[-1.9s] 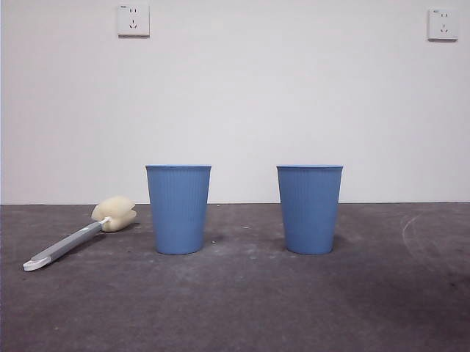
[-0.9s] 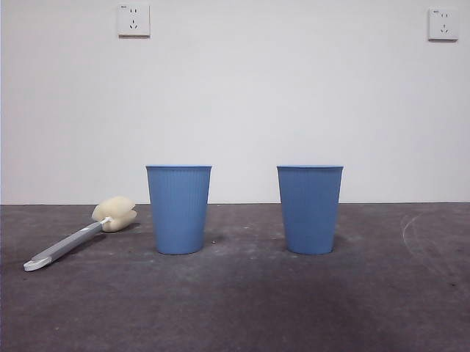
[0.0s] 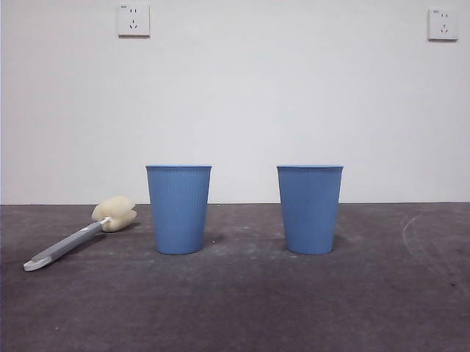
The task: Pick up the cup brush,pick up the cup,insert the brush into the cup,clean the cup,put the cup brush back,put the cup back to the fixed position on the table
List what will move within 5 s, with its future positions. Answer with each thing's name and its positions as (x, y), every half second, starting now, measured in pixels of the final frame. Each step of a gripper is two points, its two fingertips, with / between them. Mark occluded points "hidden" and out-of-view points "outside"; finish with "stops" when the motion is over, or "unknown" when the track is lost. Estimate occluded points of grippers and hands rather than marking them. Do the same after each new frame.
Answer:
cup brush with sponge head and grey handle: (83, 232) (83, 232) (83, 232) (83, 232) (83, 231) (83, 189) (74, 83) (76, 63) (78, 60) (79, 62) (79, 66)
left gripper: outside (7, 31)/(0, 51) (65, 194)/(4, 199) (73, 234)/(21, 234) (63, 255)/(40, 252) (51, 210)/(35, 205) (31, 103)/(20, 99) (20, 80)/(11, 79) (18, 76)/(9, 76) (16, 78)/(8, 77) (12, 82)/(4, 80)
right gripper: outside outside outside outside outside outside (393, 40)/(444, 91) (322, 162)/(381, 175) (289, 213)/(349, 218) (281, 221)/(333, 223) (282, 223)/(323, 226)

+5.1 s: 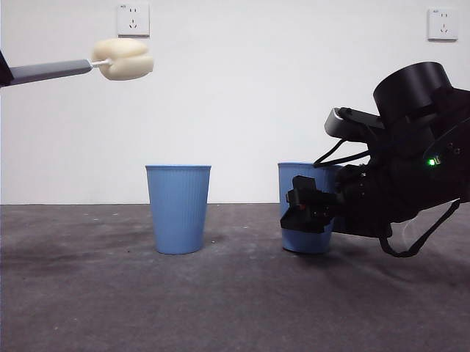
cup brush with sponge head and grey handle: (79, 66) (99, 79) (147, 112) (179, 157) (190, 176) (185, 164) (157, 157) (146, 157) (167, 163) (184, 180) (196, 184)
blue ribbed cup: (308, 207) (329, 134) (396, 150) (384, 175) (348, 191) (317, 185) (317, 187) (321, 190) (317, 192) (308, 188) (310, 188)
left gripper: (11, 82)/(3, 81) (4, 92)/(0, 89) outside outside (21, 173)/(36, 166) (25, 145)/(43, 138) outside outside (0, 131)/(0, 125) (17, 178)/(33, 172) (39, 187)/(54, 181)
right gripper: (282, 224)/(322, 226) (315, 159)/(362, 160) (422, 189)/(433, 178) (429, 220)/(425, 201) (401, 239)/(388, 216) (367, 234)/(355, 212) (361, 232)/(350, 212) (362, 231)/(351, 211) (355, 229)/(347, 209) (344, 226)/(338, 207) (347, 226)/(340, 207)

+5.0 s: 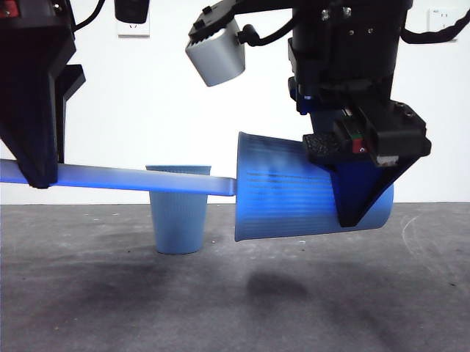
cup brush with sponge head and grey handle: (197, 183) (177, 184) (156, 153) (129, 96) (98, 12) (68, 7) (72, 149) (79, 220) (79, 235) stops
blue ribbed cup: (311, 188) (311, 189) (318, 173) (319, 123) (328, 70) (352, 0) hidden hidden hidden hidden hidden
left gripper: (40, 187)/(56, 180) (12, 193)/(29, 185) outside outside outside outside (48, 196)/(32, 194) (56, 241)/(38, 237) (63, 249)/(35, 251) (79, 227)/(24, 238) (68, 68)/(21, 92)
right gripper: (347, 226)/(340, 207) (348, 229)/(340, 209) (355, 213)/(349, 196) (350, 166)/(352, 155) (350, 115)/(360, 106) outside outside outside outside outside outside

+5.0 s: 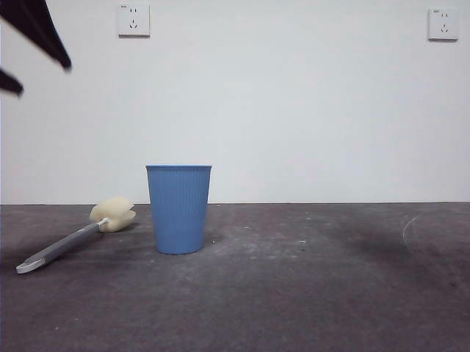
blue ribbed cup: hidden (344, 0) (333, 70) (302, 152) (298, 200) (298, 207) stops
right gripper: outside (310, 7)/(367, 13) (304, 96)/(354, 98) (279, 178)/(320, 178) (277, 223)/(314, 220) (275, 232)/(314, 229) (281, 247)/(327, 245) (311, 249)/(372, 249) outside outside outside

